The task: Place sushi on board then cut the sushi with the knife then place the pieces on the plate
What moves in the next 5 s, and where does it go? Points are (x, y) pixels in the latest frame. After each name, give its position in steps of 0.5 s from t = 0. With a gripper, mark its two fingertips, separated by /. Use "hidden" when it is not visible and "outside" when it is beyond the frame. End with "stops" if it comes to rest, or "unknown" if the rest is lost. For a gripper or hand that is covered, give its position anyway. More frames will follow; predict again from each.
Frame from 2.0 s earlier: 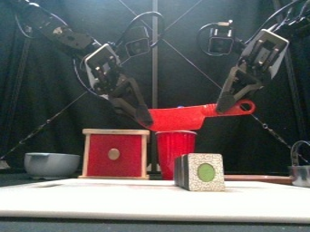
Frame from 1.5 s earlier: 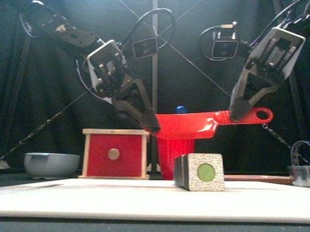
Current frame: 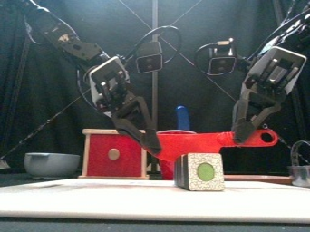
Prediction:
red plastic knife: (208, 144) (206, 155) (205, 165) (204, 143) (209, 136) (211, 139) (212, 145) (214, 160) (212, 165) (211, 165) (212, 126)
robot's left gripper: (146, 135)/(145, 131) (144, 151)/(144, 148) (145, 155)/(145, 153) (148, 136)/(148, 132) (146, 121)/(145, 116) (147, 125)/(146, 119) (146, 131)/(145, 126) (143, 151)/(142, 147) (143, 154)/(142, 151) (145, 155)/(143, 152) (147, 118)/(146, 112)
robot's right gripper: (239, 132)/(238, 133) (243, 149)/(242, 150) (237, 154)/(236, 154) (233, 136)/(233, 136) (240, 122)/(239, 123) (243, 127)/(242, 127) (245, 133)/(245, 133) (250, 148)/(249, 148) (248, 150)/(247, 151) (243, 150)/(243, 151) (243, 114)/(243, 115)

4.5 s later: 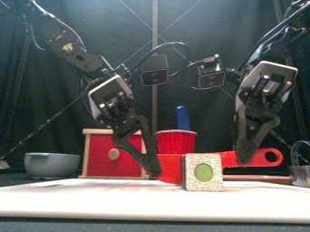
red plastic knife: (211, 165) (212, 126) (217, 130) (218, 137) (218, 143) (216, 155) (215, 155) (215, 166) (219, 156) (225, 142) (231, 125)
toy sushi roll with green centre: (199, 172) (199, 172) (199, 172) (199, 172) (200, 172) (200, 171) (200, 172) (201, 172) (204, 173) stops
robot's left gripper: (145, 155)/(143, 152) (147, 118)/(146, 112) (144, 122)/(142, 115) (143, 129)/(141, 122) (143, 131)/(141, 125) (138, 145)/(136, 140) (137, 148)/(135, 143) (133, 156)/(131, 151) (131, 151)/(129, 145) (140, 111)/(137, 101) (145, 97)/(140, 78)
robot's right gripper: (243, 150)/(243, 151) (243, 114)/(243, 115) (252, 118)/(252, 120) (254, 123)/(253, 124) (256, 126)/(255, 127) (255, 136)/(254, 137) (255, 138)/(255, 139) (264, 148)/(264, 149) (278, 142)/(277, 143) (260, 114)/(259, 116) (262, 105)/(261, 106)

